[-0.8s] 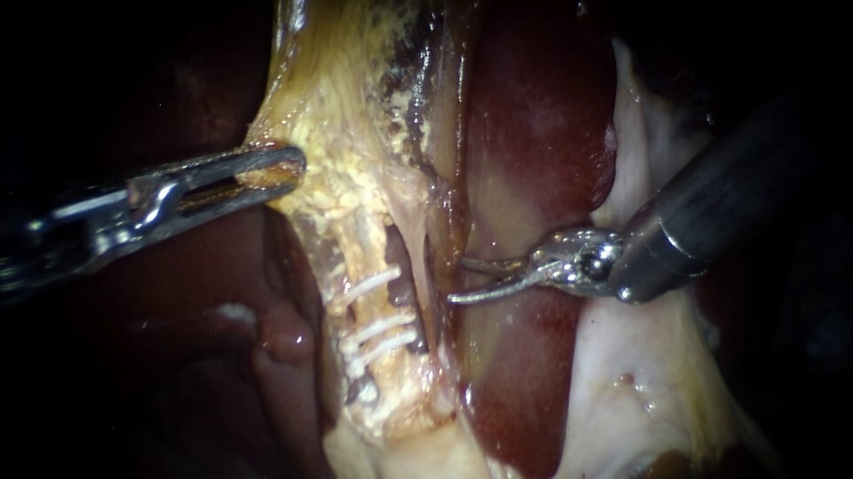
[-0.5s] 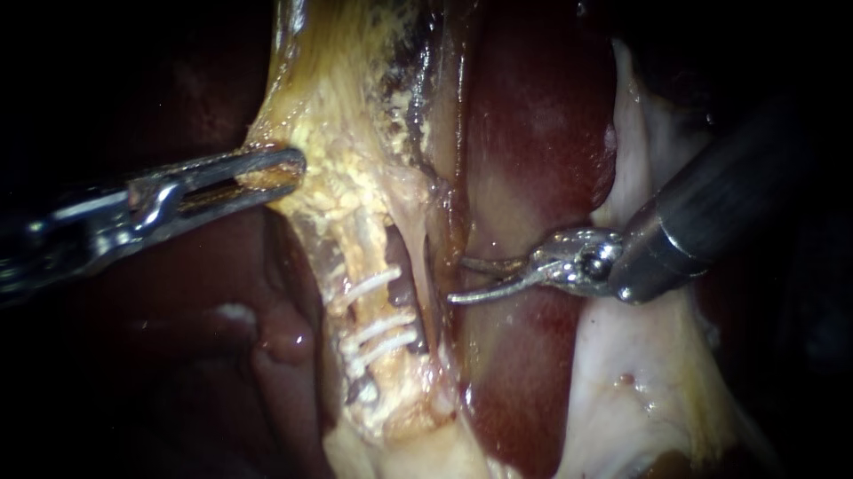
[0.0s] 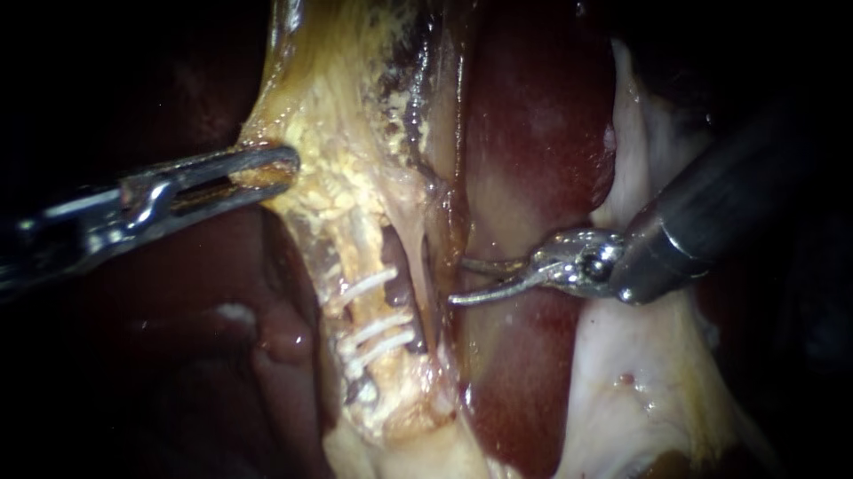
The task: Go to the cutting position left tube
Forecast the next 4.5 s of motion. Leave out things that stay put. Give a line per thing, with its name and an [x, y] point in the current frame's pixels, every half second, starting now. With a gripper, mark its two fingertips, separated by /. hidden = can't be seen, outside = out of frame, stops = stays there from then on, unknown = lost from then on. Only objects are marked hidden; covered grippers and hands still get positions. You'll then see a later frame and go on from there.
yellowish gallbladder tissue: [359, 112] [340, 104] [339, 104] [339, 104] [339, 104] [339, 104] [341, 104] [344, 105] stops
pale duct with white clips: [372, 317] [352, 307] [351, 307] [350, 307] [350, 308] [349, 310] stops
left gripper: [297, 156]/[291, 177] [267, 134]/[261, 158] [265, 135]/[260, 159] [264, 136]/[259, 160] [264, 136]/[259, 160] [265, 135]/[259, 159] [268, 134]/[262, 158] [272, 133]/[266, 157] [276, 136]/[270, 160] [279, 138]/[273, 162]
right gripper: [449, 299]/[461, 263] [486, 307]/[484, 262] [424, 316]/[420, 270] [375, 320]/[376, 276] [348, 319]/[360, 279] [331, 329]/[349, 288] [327, 346]/[348, 301] [333, 346]/[356, 301] [332, 346]/[356, 303] [314, 343]/[341, 302]

